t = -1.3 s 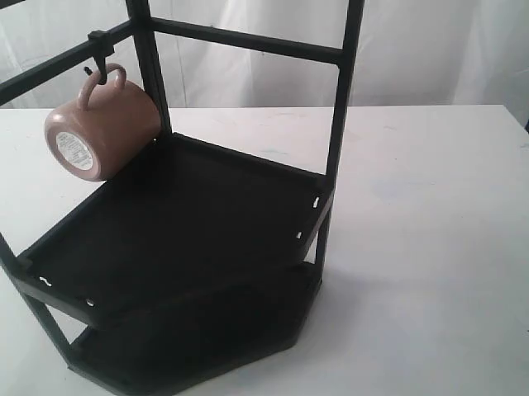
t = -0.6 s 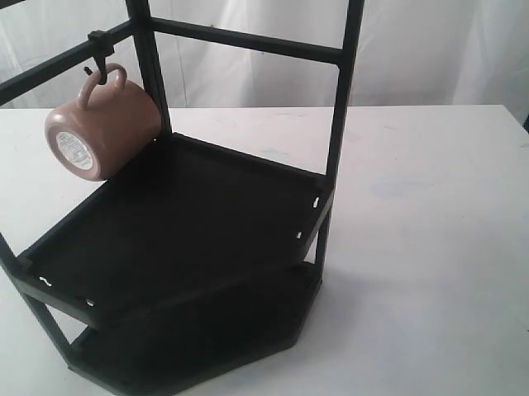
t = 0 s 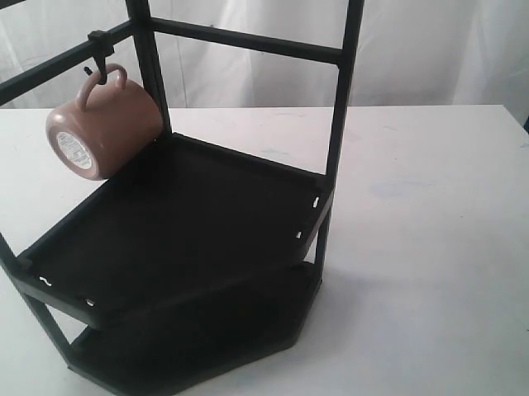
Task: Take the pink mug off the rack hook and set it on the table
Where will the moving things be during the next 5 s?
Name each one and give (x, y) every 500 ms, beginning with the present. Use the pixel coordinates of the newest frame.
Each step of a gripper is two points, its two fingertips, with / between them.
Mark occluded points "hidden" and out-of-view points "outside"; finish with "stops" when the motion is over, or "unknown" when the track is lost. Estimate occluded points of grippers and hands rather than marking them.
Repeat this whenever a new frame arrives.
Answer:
pink mug: (104, 126) (104, 126) (104, 126) (104, 126) (104, 126) (104, 126) (103, 125) (102, 120) (102, 118) (95, 112) (79, 105)
robot's left gripper: outside outside outside (58, 39)/(60, 40) (54, 62)/(67, 76) (66, 57)/(76, 68) (87, 76)/(96, 91) (86, 82)/(95, 98) (89, 87)/(92, 93) (83, 82)/(87, 88) (73, 71)/(78, 76)

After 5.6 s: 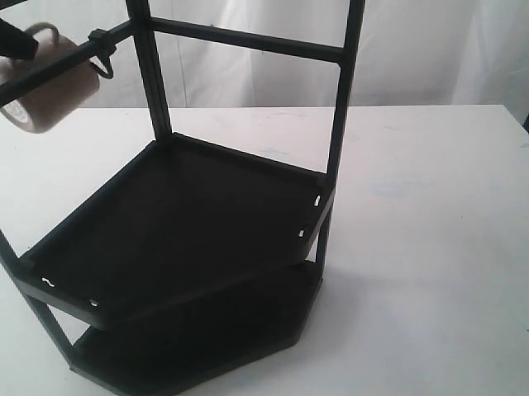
pink mug: (45, 80) (46, 5) (48, 3) (49, 2) (60, 10) (69, 53) (56, 78) (77, 92) (106, 124) (124, 142) (138, 139)
robot's left gripper: (31, 46)/(40, 48) outside (100, 33)/(104, 35) outside outside outside (41, 52)/(56, 49) (60, 55)/(74, 53) (97, 106)/(108, 106) (126, 140)/(137, 141) (130, 135)/(140, 136)

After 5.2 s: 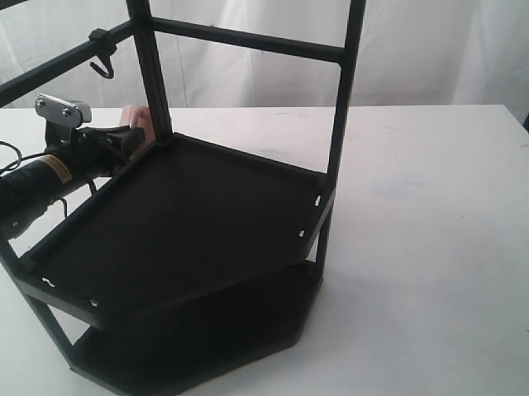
pink mug: (141, 136) (131, 142) (120, 148) stops
robot's left gripper: (134, 130)/(144, 132) (145, 139)/(154, 140) (136, 155)/(143, 157) (134, 164)/(154, 170) (128, 168)/(151, 172) (120, 151)/(140, 159) (96, 118)/(120, 127) outside outside outside outside

